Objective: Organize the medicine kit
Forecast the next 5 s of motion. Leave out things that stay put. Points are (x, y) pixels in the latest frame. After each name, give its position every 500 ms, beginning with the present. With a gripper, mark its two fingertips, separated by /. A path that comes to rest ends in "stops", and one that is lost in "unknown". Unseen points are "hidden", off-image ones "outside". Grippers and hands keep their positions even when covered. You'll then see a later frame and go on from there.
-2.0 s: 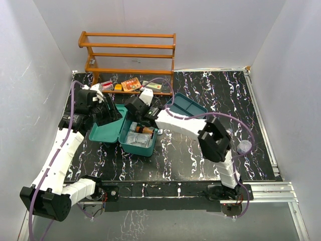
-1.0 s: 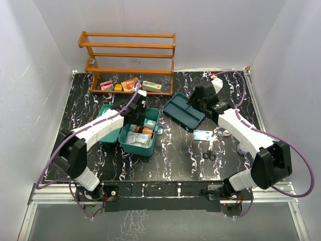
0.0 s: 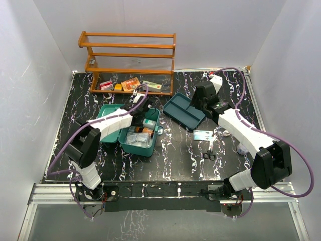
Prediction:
robot's left gripper: (133, 122)/(134, 122) (134, 124)/(136, 124) (131, 113)/(136, 113) (118, 109)/(127, 108) (114, 123)/(125, 123) (112, 123)/(121, 125) (109, 118)/(118, 121) (109, 113)/(120, 115) (111, 111)/(123, 112) (111, 110)/(124, 111) (111, 108)/(126, 108)
robot's right gripper: (194, 101)/(202, 103) (194, 101)/(201, 103) (194, 100)/(202, 103) (198, 105)/(208, 108) (202, 126)/(212, 130) (193, 126)/(200, 128) (183, 121)/(191, 123) (177, 113)/(185, 115) (172, 118)/(181, 119) (166, 128)/(173, 130) (194, 113)/(201, 116)

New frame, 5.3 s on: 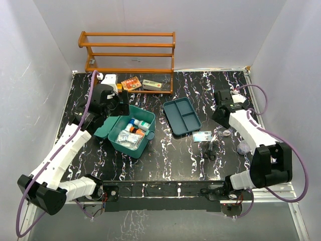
tape roll in clear bag: (224, 133) (224, 133) (224, 133) (222, 132) (219, 128) (207, 118) (188, 109) stops
robot's left gripper: (112, 106)/(128, 106) (117, 108)/(132, 109) (119, 109)/(134, 109) (119, 109)/(134, 110) (120, 109)/(135, 110) (121, 109)/(135, 109) (120, 107)/(135, 107) stops
robot's right gripper: (217, 120)/(222, 124) (228, 131)/(230, 133) (227, 132)/(231, 135) (227, 130)/(229, 132) (223, 122)/(224, 123) (209, 113)/(210, 114) (187, 104)/(188, 104) (183, 103)/(186, 102) (183, 102)/(186, 101) (185, 110)/(186, 110) (184, 109)/(186, 109)

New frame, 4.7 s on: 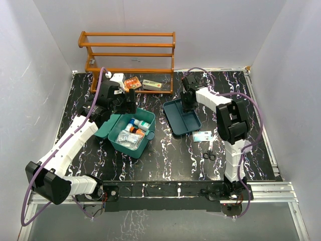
black-handled scissors: (210, 151) (210, 151) (210, 151) (210, 151) (210, 151) (210, 151) (206, 150) (197, 142) (197, 146) stops
light blue flat packet: (202, 137) (202, 137) (202, 137) (202, 137) (202, 137) (202, 137) (198, 137) stops
robot's left gripper: (121, 106)/(136, 106) (121, 106)/(136, 107) (117, 104)/(133, 104) (112, 107)/(128, 107) (114, 110)/(131, 110) (115, 112)/(132, 111) (114, 112)/(132, 112) stops
robot's right gripper: (184, 111)/(186, 111) (183, 106)/(187, 106) (197, 113)/(203, 114) (206, 139)/(214, 141) (207, 148)/(213, 150) (208, 150)/(213, 151) (204, 150)/(207, 151) (196, 142)/(199, 143) (191, 131)/(192, 132) (195, 145)/(203, 146) (194, 148)/(198, 148)

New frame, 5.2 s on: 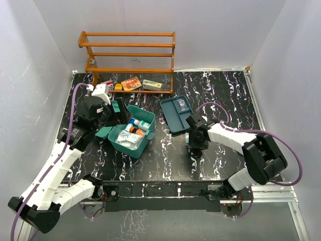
black-handled scissors: (197, 148) (197, 146) (197, 141) (187, 122) (177, 116) (174, 120) stops
light blue flat packet: (196, 138) (196, 138) (196, 138) (196, 138) (196, 138) (196, 138) (196, 138) (196, 138) (196, 138) (197, 138) (202, 136)
robot's left gripper: (113, 115)/(131, 113) (113, 115)/(131, 114) (113, 115)/(131, 114) (113, 114)/(131, 113) (111, 106)/(129, 103) (116, 103)/(133, 99) (118, 100)/(135, 98) (122, 98)/(139, 98) (128, 99)/(144, 100) stops
robot's right gripper: (192, 149)/(198, 149) (194, 148)/(197, 149) (197, 140)/(200, 141) (187, 120)/(190, 120) (173, 118)/(176, 118) (171, 122)/(174, 121) (171, 120)/(174, 119) (178, 116)/(183, 116) (199, 133)/(203, 135) (196, 138)/(199, 140) (205, 133)/(210, 135)

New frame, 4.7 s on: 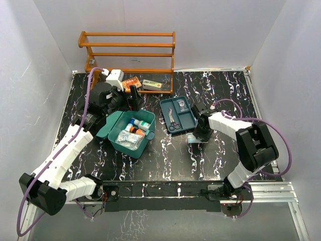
light blue flat packet: (197, 138) (203, 136) (203, 136) (203, 135) (204, 134) (203, 134) (203, 135) (203, 134) (204, 131) (195, 119) (188, 117)
robot's right gripper: (198, 138)/(202, 140) (202, 130)/(209, 133) (201, 132)/(205, 135) (202, 134)/(203, 134) (202, 132)/(202, 132) (202, 133)/(207, 133) (202, 132)/(205, 133) (203, 133)/(203, 133) (205, 131)/(205, 131) (195, 115)/(195, 115) (188, 118)/(188, 118)

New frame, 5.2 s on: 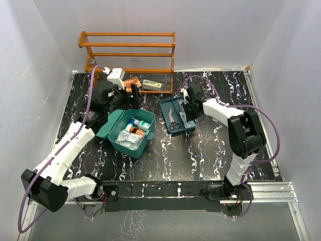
teal medicine box with hinged lid: (123, 129) (123, 129) (123, 129) (123, 129) (123, 129) (123, 129) (123, 129) (124, 128) (126, 128) (136, 126) (141, 126)
dark blue divided tray: (178, 115) (178, 115) (178, 115) (178, 115) (178, 115) (178, 115) (178, 114) (181, 113) (185, 112) (188, 105) (179, 103)
white bottle with blue cap: (129, 126) (129, 126) (129, 126) (129, 126) (129, 126) (129, 126) (129, 126) (130, 126) (132, 125) (142, 124) (145, 123)
black-handled scissors: (173, 121) (173, 121) (173, 121) (173, 121) (173, 121) (173, 121) (173, 120) (175, 119) (178, 118) (181, 111) (171, 109)
light blue flat packet: (187, 119) (187, 120) (188, 120) (188, 120) (188, 120) (187, 120) (187, 120) (191, 120) (195, 119) (198, 114) (188, 112)
robot's left gripper: (127, 97)/(144, 98) (127, 97)/(143, 98) (126, 96)/(143, 98) (124, 97)/(141, 98) (124, 97)/(141, 98) (123, 99)/(140, 100) (108, 109)/(126, 107) (109, 124)/(125, 120) (116, 126)/(130, 122) (131, 127)/(140, 121) (137, 127)/(144, 119)
robot's right gripper: (187, 120)/(187, 120) (187, 122)/(187, 122) (184, 118)/(188, 116) (177, 114)/(182, 113) (176, 120)/(179, 119) (177, 118)/(178, 118) (179, 117)/(179, 117) (182, 114)/(182, 114) (185, 115)/(185, 115) (189, 109)/(189, 109) (182, 104)/(182, 104)

